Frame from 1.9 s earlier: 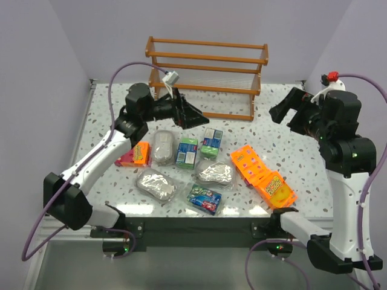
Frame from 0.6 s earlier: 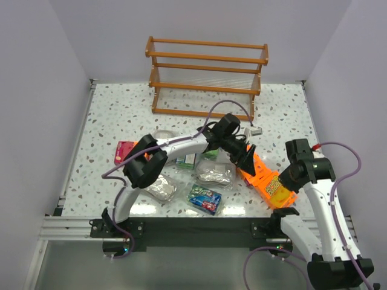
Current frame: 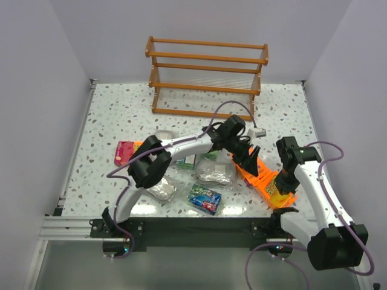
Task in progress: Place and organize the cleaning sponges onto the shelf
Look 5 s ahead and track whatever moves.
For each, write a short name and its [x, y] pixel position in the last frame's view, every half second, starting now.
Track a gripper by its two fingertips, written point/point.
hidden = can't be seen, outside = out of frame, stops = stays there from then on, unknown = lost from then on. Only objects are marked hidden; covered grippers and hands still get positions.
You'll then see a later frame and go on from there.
orange box with yellow sponge: [276, 190] [276, 190] [264, 175] [254, 152] [253, 151] [252, 150] [252, 150] [253, 150] [255, 149] [245, 144] [234, 138]
orange dotted sponge box: [250, 165] [250, 165] [241, 147] [232, 132] stops
robot's left gripper: [252, 169]/[258, 175] [226, 126]/[234, 132] [221, 132]/[229, 137] [222, 138]/[230, 141] [225, 136]/[233, 139] [222, 135]/[230, 138] [218, 139]/[227, 143] [216, 139]/[224, 143] [215, 138]/[224, 142] [202, 120]/[213, 123] [205, 128]/[214, 129]
robot's right gripper: [282, 193]/[282, 193] [278, 196]/[278, 196] [266, 178]/[266, 178] [256, 155]/[256, 155] [259, 142]/[274, 149] [261, 164]/[273, 172] [258, 157]/[269, 167] [261, 158]/[268, 167] [264, 158]/[266, 161] [258, 151]/[261, 153] [246, 143]/[249, 144]

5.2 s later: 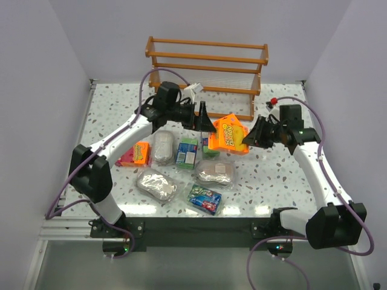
orange box with yellow sponge: [229, 136] [222, 132] [212, 133] [184, 117] [173, 108] [167, 103] [172, 91] [174, 87] [173, 89] [172, 92] [171, 93]
robot's left gripper: [206, 128]/[216, 130] [208, 128]/[213, 129] [199, 130]/[199, 130] [171, 120]/[171, 120] [160, 114]/[160, 114] [160, 111]/[160, 111] [168, 99]/[168, 99] [168, 99]/[168, 99] [166, 107]/[166, 100] [164, 114]/[164, 104] [153, 81]/[158, 76]
robot's right gripper: [243, 141]/[246, 142] [241, 137]/[243, 138] [234, 133]/[248, 142] [241, 128]/[254, 140] [243, 128]/[256, 141] [245, 129]/[258, 142] [244, 131]/[257, 144] [244, 131]/[257, 144] [244, 131]/[256, 144] [243, 131]/[256, 144] [244, 126]/[256, 139]

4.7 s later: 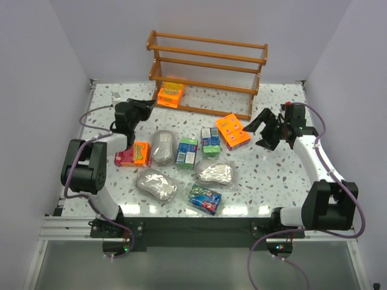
wooden tiered shelf: [206, 75] [206, 75] [206, 75] [206, 75] [206, 77] [207, 83] stops
orange box with yellow sponge: [171, 93] [171, 93] [171, 93] [171, 94] [171, 97] [172, 107] stops
robot's left gripper: [155, 102]/[155, 101] [141, 62]/[150, 57] [147, 69]/[157, 69] [150, 74]/[158, 74] [151, 78]/[153, 78] [151, 90]/[153, 90] [126, 86]/[144, 81] [110, 138]/[124, 133] [114, 147]/[128, 144] [117, 151]/[128, 149] [117, 149]/[127, 147]
robot's right gripper: [244, 130]/[256, 142] [244, 123]/[256, 136] [244, 121]/[255, 134] [244, 121]/[255, 134] [244, 121]/[255, 134] [247, 122]/[260, 134] [246, 125]/[263, 134] [242, 129]/[259, 137] [239, 129]/[256, 137] stops

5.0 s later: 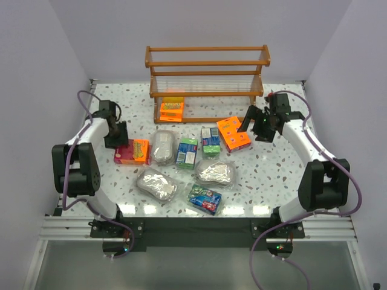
pink and orange sponge box: [132, 152] [130, 131] [154, 131] [175, 142] [174, 141] [176, 144] [179, 144] [211, 132] [234, 119] [242, 114] [244, 113]
robot's left gripper: [117, 148]/[127, 146] [106, 124]/[117, 122] [143, 129]/[151, 128] [161, 132]/[169, 134] [159, 132]/[167, 132] [162, 137]/[170, 136] [163, 138]/[171, 137] [133, 124]/[150, 118] [134, 125]/[150, 118] [135, 129]/[152, 123] [136, 130]/[152, 124]
robot's right gripper: [239, 131]/[255, 139] [230, 130]/[245, 137] [202, 137]/[215, 139] [197, 146]/[207, 144] [190, 151]/[198, 152] [192, 142]/[196, 143] [197, 142]/[197, 142] [223, 132]/[223, 132] [244, 121]/[244, 121] [252, 117]/[252, 117] [252, 116]/[252, 116]

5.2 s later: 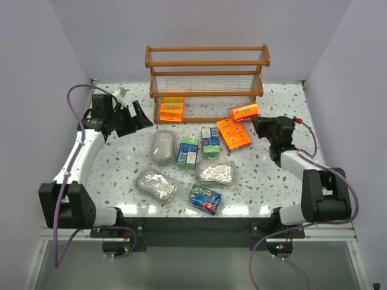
pink and orange sponge box: [244, 112] [244, 104] [244, 109] [241, 111] [237, 110] [237, 109] [238, 108] stops
robot's left gripper: [136, 130]/[152, 124] [136, 130]/[152, 124] [136, 133]/[152, 127] [136, 134]/[152, 128] [136, 135]/[152, 129] [135, 135]/[152, 130] [135, 135]/[151, 130] [135, 135]/[151, 130] [136, 139]/[152, 134] stops
robot's right gripper: [252, 117]/[252, 117] [252, 109]/[252, 109] [252, 130]/[252, 130] [248, 119]/[248, 119] [239, 123]/[239, 123] [240, 118]/[240, 118] [243, 119]/[243, 119] [241, 112]/[241, 121] [242, 114]/[244, 127] [238, 122]/[250, 128] [227, 133]/[240, 134]

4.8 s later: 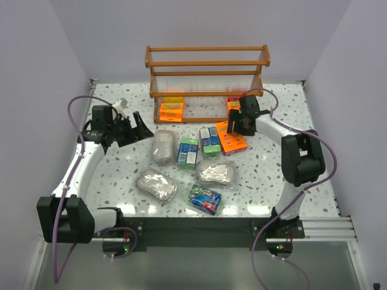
orange dotted sponge box: [231, 137] [230, 145] [220, 153] [214, 154] [214, 154] [214, 154] [214, 155] [214, 155] [214, 156] [213, 156] [215, 160]
grey scrubber pack: [163, 147] [163, 147] [157, 148] [149, 150] stops
silver scrubber pack: [215, 173] [215, 173] [211, 179] [207, 181] stops
green sponge pack with blue label: [187, 153] [187, 153] [179, 156] [172, 158] stops
green sponge pack with blue label: [210, 141] [208, 141] [196, 146] [189, 149] stops
blue multicoloured sponge pack: [204, 199] [204, 199] [203, 202] [201, 205] stops
robot's right gripper: [229, 132]/[242, 134] [230, 144]/[241, 145] [212, 156]/[226, 156] [219, 142]/[236, 140] [207, 132]/[223, 134] [208, 133]/[222, 141] [210, 136]/[224, 146] [213, 140]/[227, 150] [216, 141]/[224, 147] [218, 139]/[224, 143] [225, 151]/[232, 154]

